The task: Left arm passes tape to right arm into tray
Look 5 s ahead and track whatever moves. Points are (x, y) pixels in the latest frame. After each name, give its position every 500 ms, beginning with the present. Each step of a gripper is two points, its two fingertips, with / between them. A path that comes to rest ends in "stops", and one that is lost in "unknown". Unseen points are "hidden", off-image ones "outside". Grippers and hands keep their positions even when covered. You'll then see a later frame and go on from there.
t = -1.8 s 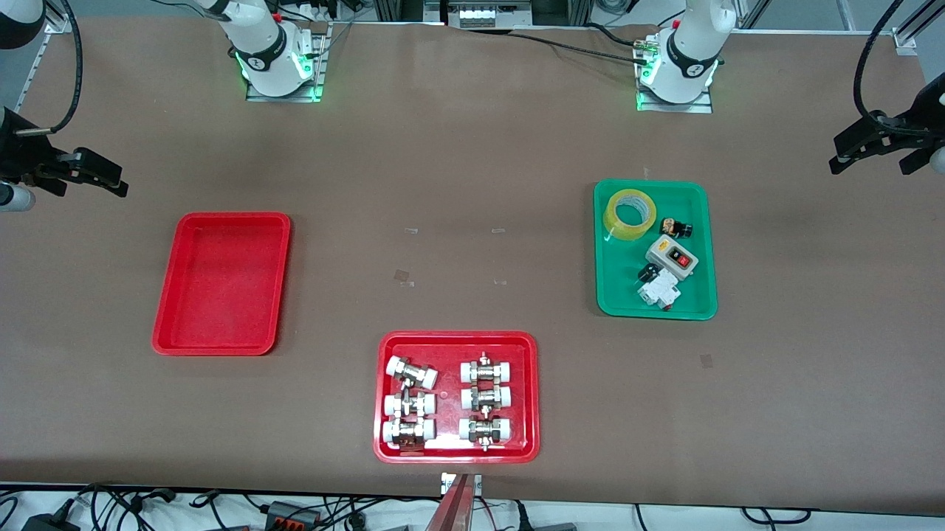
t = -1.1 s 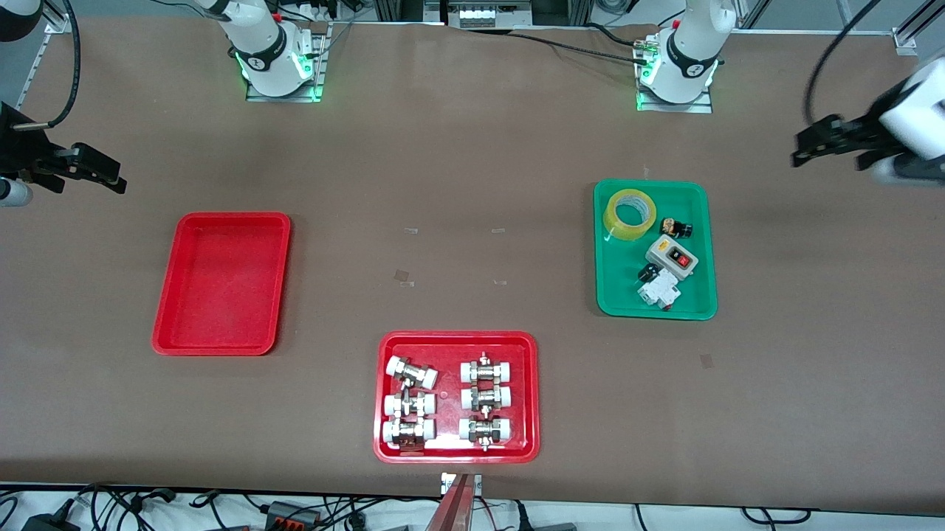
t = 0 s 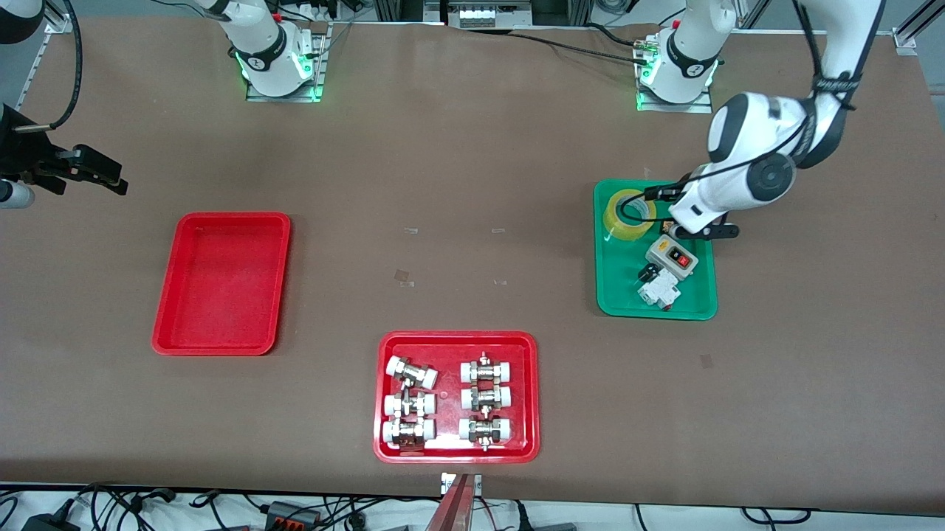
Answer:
yellow tape roll: (629, 214) (629, 214) (630, 209) (632, 207) (627, 221) (534, 223) (488, 223) (442, 224) (412, 224) stops
robot's left gripper: (651, 197)/(690, 195) (629, 202)/(660, 199) (641, 202)/(651, 201) (649, 199)/(657, 198) (651, 215)/(661, 214) (548, 213)/(557, 210) (450, 205)/(458, 203) (432, 213)/(440, 210) stops
robot's right gripper: (65, 189)/(122, 190) (67, 193)/(123, 193) (67, 193)/(123, 194) (67, 193)/(123, 194) (66, 193)/(123, 194) (98, 206)/(152, 204) (192, 225)/(231, 218) (274, 219)/(301, 201) (325, 220)/(345, 187) (363, 238)/(384, 205) (378, 237)/(400, 203)

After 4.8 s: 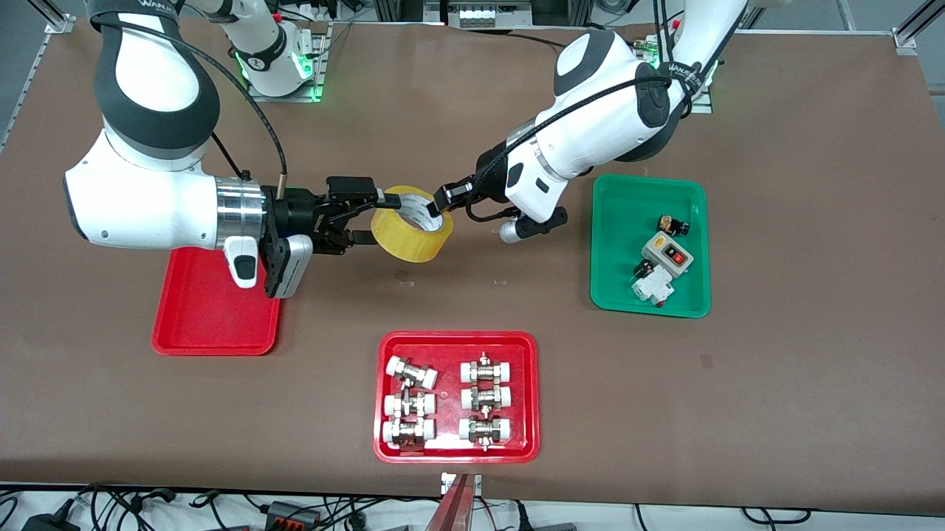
yellow tape roll: (412, 224) (411, 223) (411, 223) (411, 223) (409, 225) (399, 235) (327, 283) (251, 296) (227, 283) (230, 278) (226, 275)
robot's left gripper: (430, 211)/(438, 209) (428, 210)/(437, 208) (428, 210)/(436, 207) (428, 210)/(436, 208) (434, 212)/(465, 203) (554, 228)/(596, 215) (661, 226)/(711, 213) (760, 207)/(818, 202) (833, 186)/(897, 186) (838, 180)/(904, 180) (838, 178)/(904, 178)
robot's right gripper: (377, 237)/(399, 203) (379, 236)/(401, 202) (387, 233)/(403, 208) (390, 232)/(403, 212) (391, 233)/(403, 214) (384, 241)/(397, 223) (305, 290)/(319, 281) (229, 301)/(242, 298) (204, 286)/(210, 285) (216, 278)/(220, 277) (214, 276)/(217, 275)

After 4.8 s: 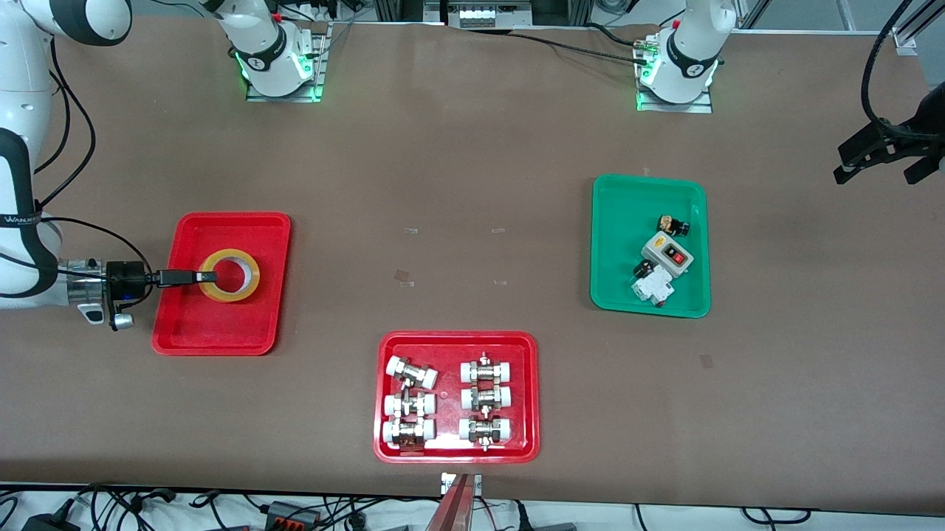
robot's right gripper: (214, 277)/(217, 276) (212, 276)/(215, 274) (204, 279)/(211, 275) (192, 291)/(212, 282) (159, 299)/(189, 284) (131, 306)/(174, 295) (102, 271)/(153, 268) (56, 258)/(113, 263) (25, 243)/(87, 247) (55, 227)/(113, 229) (53, 201)/(112, 202)

